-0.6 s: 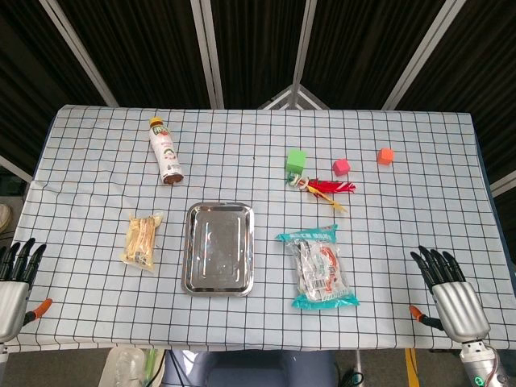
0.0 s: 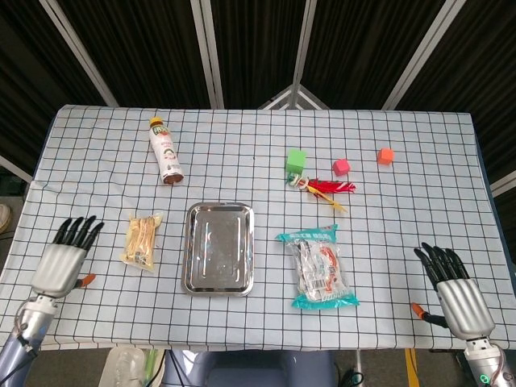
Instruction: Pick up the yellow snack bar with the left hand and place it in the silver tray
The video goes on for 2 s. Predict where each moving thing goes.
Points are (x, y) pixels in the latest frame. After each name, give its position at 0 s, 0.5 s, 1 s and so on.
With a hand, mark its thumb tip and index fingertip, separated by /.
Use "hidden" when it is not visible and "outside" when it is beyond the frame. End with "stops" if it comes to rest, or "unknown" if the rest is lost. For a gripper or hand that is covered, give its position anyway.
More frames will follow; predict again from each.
yellow snack bar: (142, 242) (142, 242) (144, 243) (158, 244) (183, 240)
left robot hand: (94, 276)/(103, 223) (136, 267)/(155, 221) (147, 265)/(163, 228) (165, 264)/(176, 235) (187, 262)/(200, 233)
right robot hand: (413, 304)/(415, 249) (420, 301)/(427, 245) (424, 301)/(433, 245) (423, 302)/(431, 246) (421, 302)/(427, 245)

